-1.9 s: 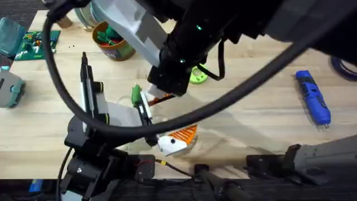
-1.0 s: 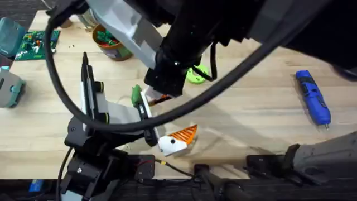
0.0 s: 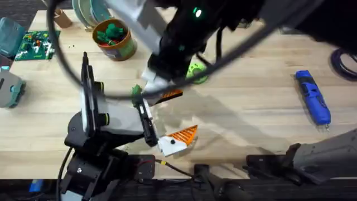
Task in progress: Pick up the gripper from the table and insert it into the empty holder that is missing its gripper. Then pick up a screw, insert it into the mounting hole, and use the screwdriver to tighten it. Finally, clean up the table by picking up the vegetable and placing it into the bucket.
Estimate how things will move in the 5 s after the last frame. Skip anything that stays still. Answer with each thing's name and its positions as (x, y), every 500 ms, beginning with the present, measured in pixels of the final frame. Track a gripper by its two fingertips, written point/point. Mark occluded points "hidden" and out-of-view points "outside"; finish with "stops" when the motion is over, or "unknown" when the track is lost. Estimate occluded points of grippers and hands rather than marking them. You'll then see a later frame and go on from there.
left gripper: (182, 93)/(197, 125) (187, 102)/(192, 115) (190, 107)/(190, 109) stops
right gripper: (149, 102)/(147, 85) (173, 67)/(171, 57) (223, 36)/(240, 29) (303, 29)/(332, 21) (332, 36)/(356, 29) (317, 56)/(330, 47) (297, 80)/(302, 64) (288, 90)/(301, 73) (284, 89)/(308, 80) (283, 89)/(311, 82) (283, 89)/(311, 82)

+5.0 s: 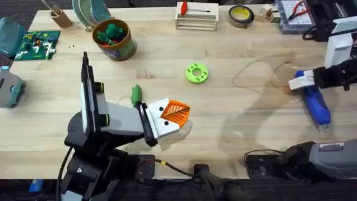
blue electric screwdriver: (313, 99) (313, 99) (315, 99) (315, 98) (313, 97) (309, 79) (302, 50) (296, 26) (294, 24) (293, 23) (274, 21)
right gripper: (283, 89)/(311, 82) (287, 89)/(313, 82) (293, 87)/(312, 82) (297, 84)/(313, 80) (299, 82)/(315, 79) (298, 61)/(313, 59) (297, 28)/(308, 26) (296, 2)/(303, 0) (296, 1)/(303, 0) (297, 0)/(303, 0) (277, 1)/(281, 0)

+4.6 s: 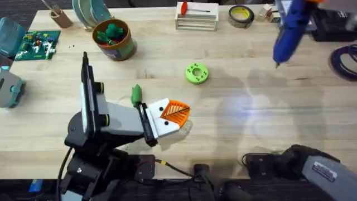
blue electric screwdriver: (295, 23) (269, 20) (244, 16) (221, 14) (205, 19) (191, 21) (177, 27) (162, 38) (153, 49) (151, 54) (149, 58)
right gripper: (301, 0)/(307, 0) (271, 1)/(275, 0) (240, 2)/(243, 0) (213, 3)/(215, 0) (198, 1)/(201, 0) (188, 0)/(191, 0) (169, 5)/(170, 0) (151, 23)/(147, 6) (140, 45)/(132, 17) (138, 51)/(131, 22) (136, 57)/(131, 26)

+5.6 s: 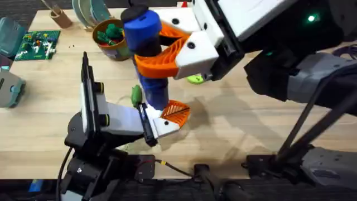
blue electric screwdriver: (148, 60) (147, 62) (148, 63) (158, 58) (184, 45) (205, 36) (204, 42) (203, 48) (201, 51) stops
right gripper: (135, 60)/(131, 28) (134, 61)/(130, 30) (134, 62)/(130, 31) (146, 55)/(143, 27) (174, 37)/(174, 15) (200, 22)/(204, 5) (216, 24)/(226, 3) (232, 26)/(249, 2) (235, 34)/(252, 13) (233, 40)/(253, 19) (229, 46)/(253, 21)

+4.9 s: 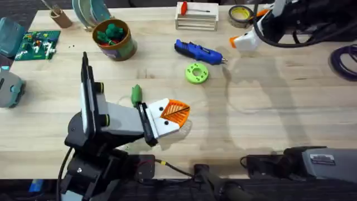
green toy corn cob: (137, 96) (137, 96) (137, 96) hidden (137, 96) (137, 96) (137, 96) (137, 96) (137, 96) (136, 97) (126, 46)
small black screw: (161, 109) (159, 103) (152, 92) (144, 90) (127, 87) hidden hidden hidden hidden hidden hidden
left gripper: (190, 107)/(190, 109) (187, 101)/(193, 115) (179, 90)/(195, 121) (169, 86)/(189, 110) (153, 79)/(179, 95) (130, 65)/(165, 70) (129, 63)/(162, 73) (129, 75)/(157, 81) (128, 87)/(151, 90) (129, 97)/(143, 97) (120, 47)/(133, 46)
right gripper: (230, 41)/(257, 15) (225, 56)/(245, 34) (225, 57)/(244, 35) stops

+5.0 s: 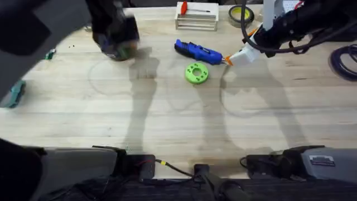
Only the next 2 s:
green toy corn cob: (126, 46) (100, 21) (105, 34) (108, 41) (108, 41)
left gripper: (120, 47)/(133, 46) (95, 23)/(107, 20) (96, 34)/(114, 29) (86, 30)/(125, 20) (90, 11)/(129, 8)
right gripper: (225, 60)/(245, 37) (225, 60)/(245, 37) (225, 60)/(245, 38) (227, 59)/(247, 38) (233, 52)/(254, 36)

